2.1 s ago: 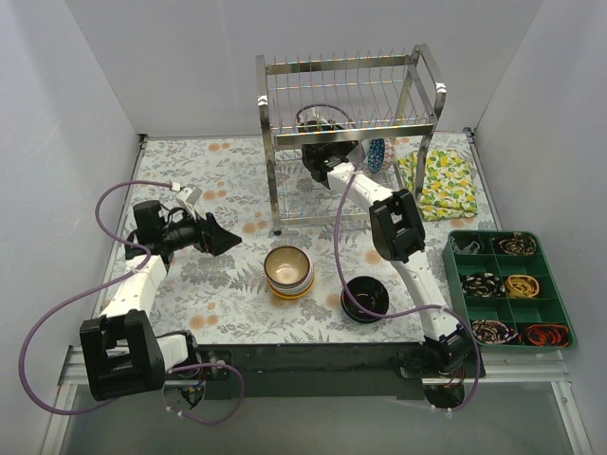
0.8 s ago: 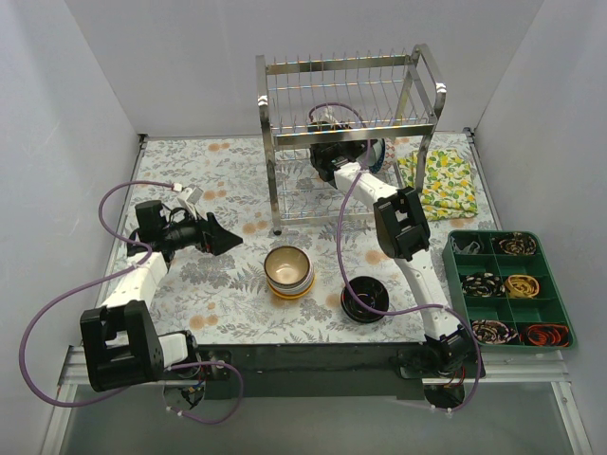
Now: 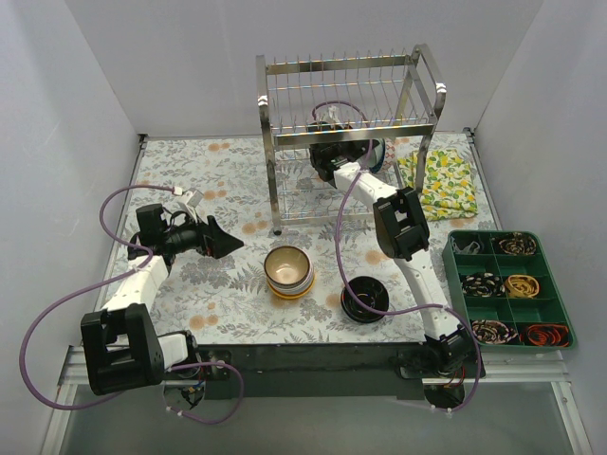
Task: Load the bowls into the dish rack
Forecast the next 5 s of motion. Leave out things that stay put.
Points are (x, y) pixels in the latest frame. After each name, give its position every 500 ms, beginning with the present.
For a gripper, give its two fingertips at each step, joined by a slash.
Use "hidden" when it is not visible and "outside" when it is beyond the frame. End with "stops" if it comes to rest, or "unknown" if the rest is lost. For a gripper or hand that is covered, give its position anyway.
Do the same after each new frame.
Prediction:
black bowl with tan outside: (364, 299) (364, 299) (364, 299) (364, 299) (364, 299) (364, 299) (364, 299) (364, 299) (364, 299) (360, 291) (364, 281)
robot's left gripper: (228, 235)/(243, 242) (228, 235)/(243, 242) (228, 234)/(244, 241) (226, 231)/(243, 238) (207, 211)/(231, 211) (204, 208)/(229, 207) (205, 214)/(233, 217) (203, 222)/(232, 225) (203, 220)/(231, 224) (205, 215)/(233, 220) (209, 213)/(236, 218)
robot's right gripper: (380, 143)/(380, 143) (381, 146)/(381, 146) (378, 153)/(383, 147) (370, 152)/(379, 142) (368, 190)/(374, 175) (371, 236)/(392, 212) (377, 267)/(396, 247) (364, 282)/(379, 268) (369, 281)/(376, 275) (377, 272)/(377, 272) (386, 254)/(386, 253)

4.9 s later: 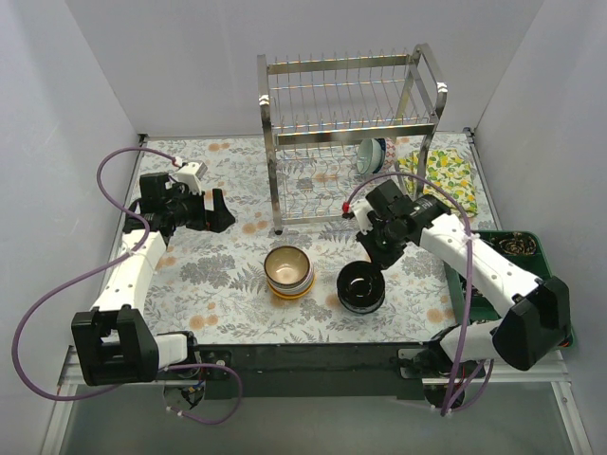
black bowl with tan outside: (360, 284) (371, 274) (382, 264) (390, 258) (387, 260) (375, 236) (365, 223) (358, 202) (353, 183) (353, 169) (353, 159)
robot's left gripper: (208, 214)/(235, 219) (210, 214)/(237, 219) (208, 221)/(235, 224) (206, 221)/(233, 224) (207, 220)/(233, 222) (207, 219)/(233, 221) (210, 208)/(235, 211) (211, 215)/(236, 218) (212, 221)/(236, 224) (210, 223)/(236, 227) (209, 229)/(235, 232)
robot's right gripper: (376, 268)/(376, 268) (405, 247)/(405, 247) (407, 253)/(408, 253) (404, 267)/(411, 266) (404, 262)/(405, 262) (405, 235)/(406, 235) (388, 225)/(389, 224) (374, 199)/(375, 197) (364, 177)/(365, 176) (361, 163)/(362, 162) (362, 155)/(363, 155)

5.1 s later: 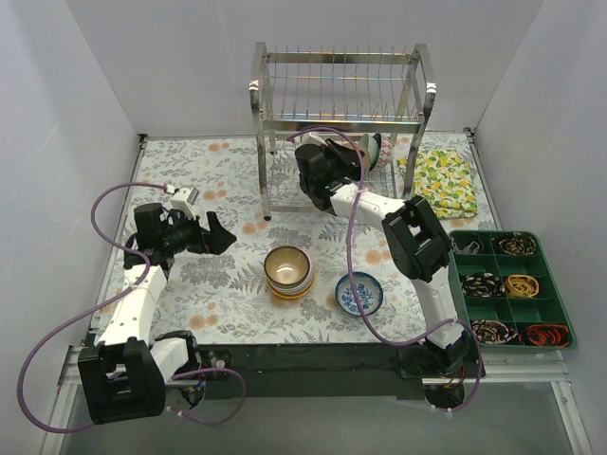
pale green bowl: (368, 152) (367, 152) (367, 151) (368, 151) (369, 153) (371, 155) (370, 155) (364, 157) (364, 157) (366, 160) (370, 164)
two-tier metal dish rack: (341, 132) (341, 132) (341, 131) (342, 131) (344, 134) (347, 137) (346, 138) (345, 140) (345, 140) (347, 142) (351, 146)
robot's left gripper: (211, 233)/(236, 237) (232, 198)/(246, 202) (257, 177)/(266, 182) (267, 170)/(269, 172) (273, 179)/(275, 181) (277, 186)/(279, 187) (276, 189)/(278, 190) (276, 192)/(278, 194) (275, 194)/(279, 197) (272, 193)/(278, 199) (269, 193)/(278, 201)
robot's right gripper: (363, 153)/(364, 152) (362, 155)/(363, 154) (359, 156)/(360, 156) (357, 155)/(358, 154) (360, 145)/(361, 145) (363, 145)/(363, 145) (359, 143)/(360, 143) (346, 149)/(347, 148) (344, 156)/(348, 152) (342, 156)/(348, 150) (351, 159)/(357, 152)

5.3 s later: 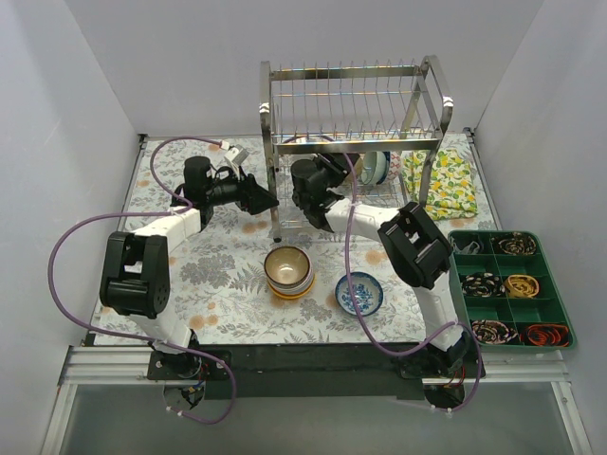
blue and white floral bowl: (358, 294) (358, 294) (358, 294) (358, 294) (358, 294) hidden hidden hidden hidden (185, 72) (192, 136)
robot's left gripper: (268, 192)/(278, 200) (256, 188)/(270, 199) (228, 207)/(249, 222) (264, 221)/(273, 250) (356, 278)/(351, 313) (360, 301)/(360, 325) (369, 311)/(369, 316) (382, 314)/(382, 317) (329, 155)/(331, 160) (179, 77)/(183, 78) (221, 144)/(223, 143)
robot's right gripper: (352, 161)/(359, 154) (356, 172)/(363, 164) (368, 193)/(374, 186) (384, 226)/(404, 206) (454, 216)/(499, 202) (493, 227)/(545, 223) (492, 229)/(543, 227) (487, 230)/(535, 228) (467, 229)/(509, 223) (453, 206)/(489, 196) (454, 194)/(493, 185)

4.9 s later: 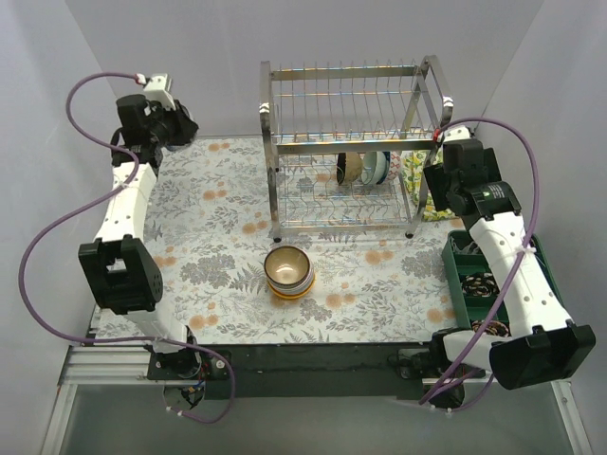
blue and white floral bowl: (179, 134) (236, 145) (272, 142) (297, 155) (308, 161) (314, 163) (315, 166) stops
robot's left gripper: (196, 125)/(198, 125) (244, 142)/(245, 141) (285, 136)/(286, 135) (303, 146)/(303, 145) (311, 152)/(312, 151) (315, 150)/(315, 149) (315, 158)/(316, 154) (314, 165)/(319, 155) (285, 155)/(292, 143) (203, 161)/(215, 150) (201, 160)/(219, 169)
robot's right gripper: (452, 197)/(491, 187) (457, 191)/(495, 182) (461, 187)/(498, 178) (461, 184)/(498, 176) (461, 184)/(498, 176) (460, 182)/(497, 175) (459, 182)/(496, 175) (457, 181)/(494, 175) (458, 182)/(495, 177) (463, 196)/(500, 189) (459, 215)/(497, 204)

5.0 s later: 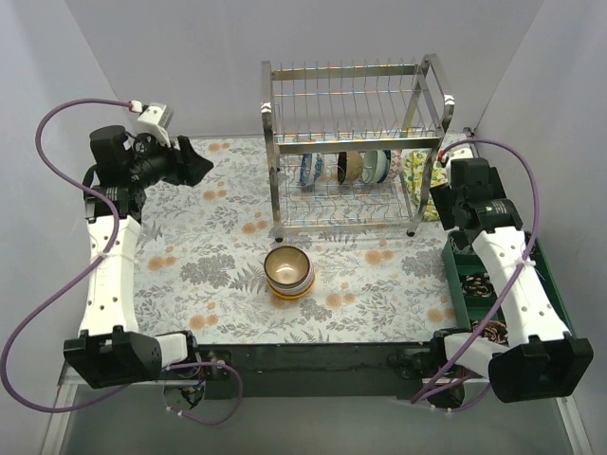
brown patterned bowl with beige inside: (287, 266) (287, 266) hidden hidden (287, 266) (287, 266) (289, 260) (297, 234) (364, 228) (404, 220) (403, 216)
robot's left gripper: (194, 157)/(213, 163) (276, 221)/(281, 246) (287, 269)/(288, 288) (281, 281)/(279, 296) (285, 281)/(283, 291) (285, 283)/(283, 290) (283, 285)/(283, 288) (306, 253)/(306, 256) (378, 242)/(379, 245) (409, 233)/(410, 234) (405, 205)/(406, 205)
robot's right gripper: (459, 217)/(496, 206) (441, 221)/(483, 215) (434, 232)/(474, 225) (428, 236)/(464, 230) (425, 235)/(460, 230) (424, 237)/(459, 231) (424, 236)/(458, 231) (425, 233)/(459, 229) (459, 231)/(501, 231) (471, 232)/(515, 231) (477, 234)/(520, 233)

